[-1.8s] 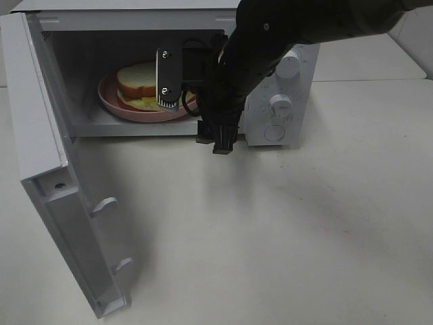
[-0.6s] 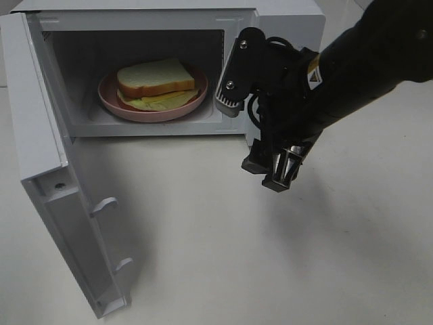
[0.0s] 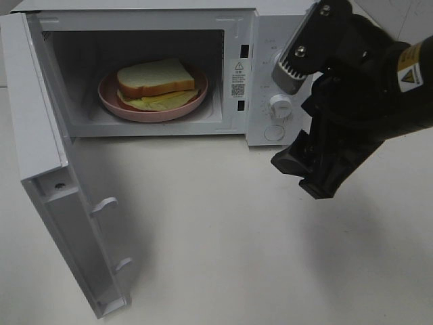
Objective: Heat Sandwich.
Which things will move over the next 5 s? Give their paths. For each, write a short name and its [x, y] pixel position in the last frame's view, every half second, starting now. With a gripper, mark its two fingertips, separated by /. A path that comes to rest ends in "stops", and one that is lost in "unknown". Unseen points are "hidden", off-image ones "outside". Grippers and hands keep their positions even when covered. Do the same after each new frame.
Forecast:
right gripper: [279, 171]/[273, 160] [332, 196]/[323, 183] [414, 206]/[404, 188] outside outside outside outside outside outside outside outside

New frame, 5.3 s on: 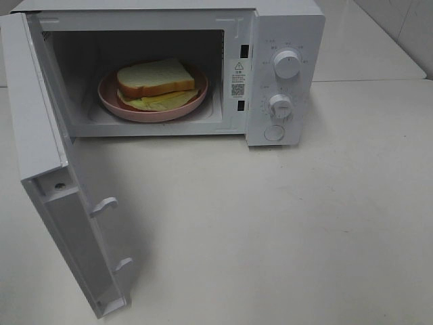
white microwave door: [58, 160] [58, 160] [58, 160] [58, 160] [58, 160] [94, 134] [141, 97] [140, 86] [140, 84] stops
left gripper: outside outside outside outside [16, 130]/[15, 123] [54, 126]/[52, 118] [116, 119]/[115, 111] [173, 107]/[172, 101] [216, 93]/[215, 87] [236, 84]/[235, 78] [231, 77]/[230, 71]

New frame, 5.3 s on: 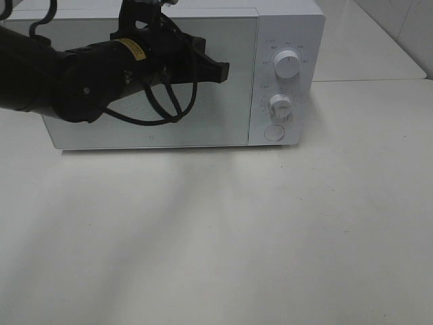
left gripper: [228, 73]/[227, 66] [201, 96]/[201, 89] [177, 136]/[179, 127] [130, 195]/[134, 186] [37, 227]/[43, 217] outside outside outside outside outside outside

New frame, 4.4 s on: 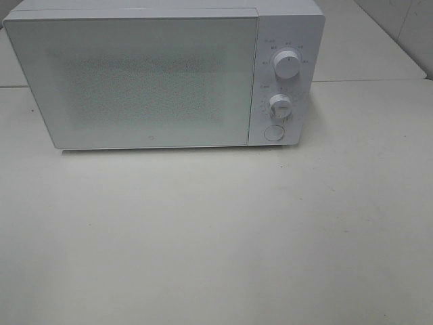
right gripper: outside outside outside outside outside outside outside outside [377, 95]/[379, 85] [329, 95]/[332, 85] [302, 99]/[308, 92]

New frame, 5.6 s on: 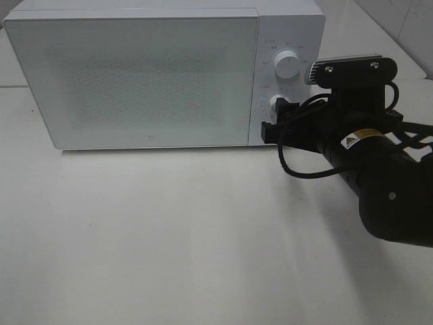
right gripper: [277, 106]/[287, 104] [273, 118]/[288, 116] [256, 110]/[294, 110] [256, 103]/[296, 104] [260, 104]/[294, 105] [264, 104]/[292, 106] [268, 104]/[291, 107] [271, 101]/[289, 111] [274, 98]/[287, 114] [278, 97]/[283, 115] [281, 96]/[279, 117]

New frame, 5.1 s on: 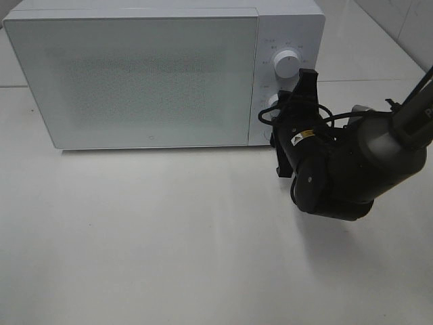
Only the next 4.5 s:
right gripper: [282, 95]/[278, 117] [282, 95]/[278, 117] [282, 92]/[276, 127] [281, 89]/[275, 138] [279, 86]/[275, 149] [274, 101]/[283, 152] [260, 128]/[268, 125] [242, 187]/[243, 167] [276, 227]/[270, 212] [313, 236]/[303, 221]

